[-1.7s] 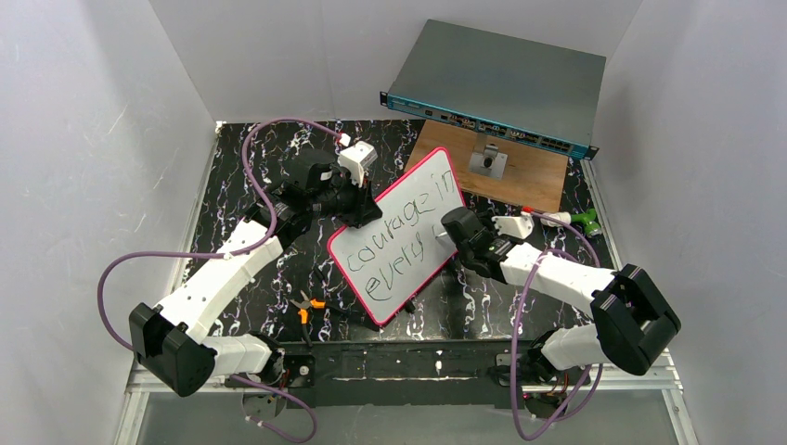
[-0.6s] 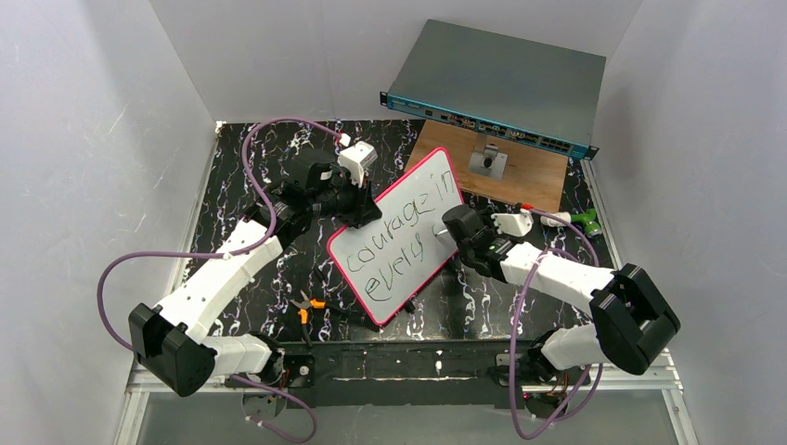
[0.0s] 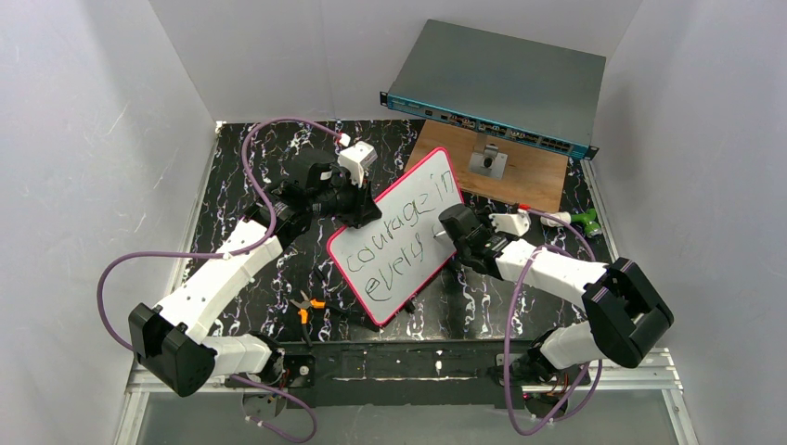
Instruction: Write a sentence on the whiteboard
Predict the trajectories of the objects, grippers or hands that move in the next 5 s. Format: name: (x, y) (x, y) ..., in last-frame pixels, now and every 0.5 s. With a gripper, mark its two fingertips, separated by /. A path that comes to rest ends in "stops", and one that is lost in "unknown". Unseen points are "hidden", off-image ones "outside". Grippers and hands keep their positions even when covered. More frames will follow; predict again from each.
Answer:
white marker pen: (448, 231) (449, 233) (450, 234) (451, 232) (453, 226) (456, 220) stops
robot's right gripper: (467, 214)/(468, 217) (473, 210)/(474, 213) (472, 216)/(474, 219) (466, 217)/(468, 220) (471, 206)/(473, 210) (474, 200)/(475, 203) (476, 199)/(477, 203) (479, 205)/(480, 208) (477, 204)/(478, 207) stops

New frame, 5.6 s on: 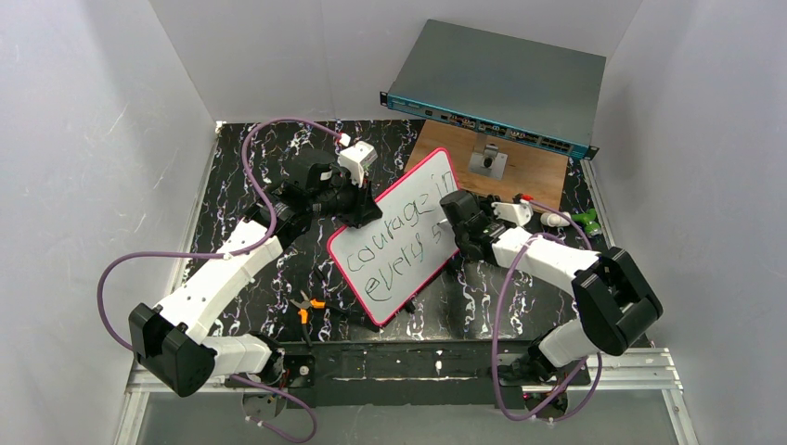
white marker pen: (451, 218) (452, 214) (453, 210) (457, 220) (460, 229) (459, 216) (460, 211) stops
robot's right gripper: (472, 201)/(473, 204) (480, 196)/(481, 200) (478, 191)/(479, 195) (471, 186)/(472, 190) (478, 212)/(479, 216) (480, 215)/(481, 219) (475, 196)/(476, 199) (472, 191)/(473, 195) (480, 189)/(481, 193) (485, 198)/(486, 202) (482, 198)/(483, 202)

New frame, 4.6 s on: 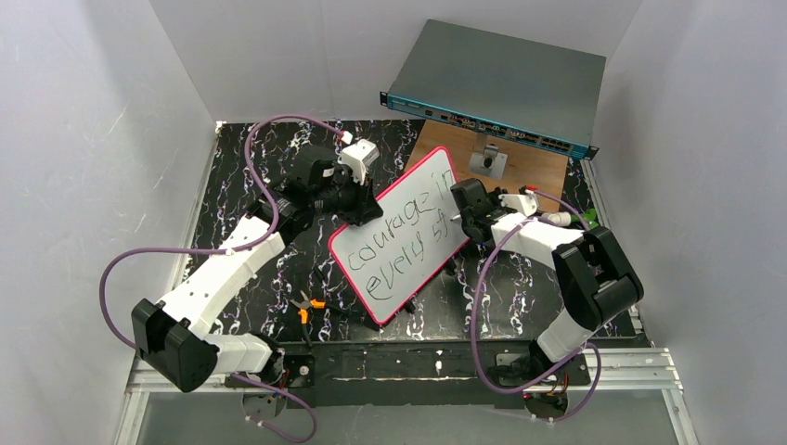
robot's right gripper: (482, 199)/(484, 203) (485, 194)/(486, 198) (484, 192)/(486, 195) (479, 195)/(480, 199) (484, 208)/(486, 211) (492, 190)/(493, 194) (488, 181)/(489, 185) (490, 189)/(491, 192) (493, 208)/(494, 212) (491, 190)/(493, 193) (484, 177)/(486, 180)

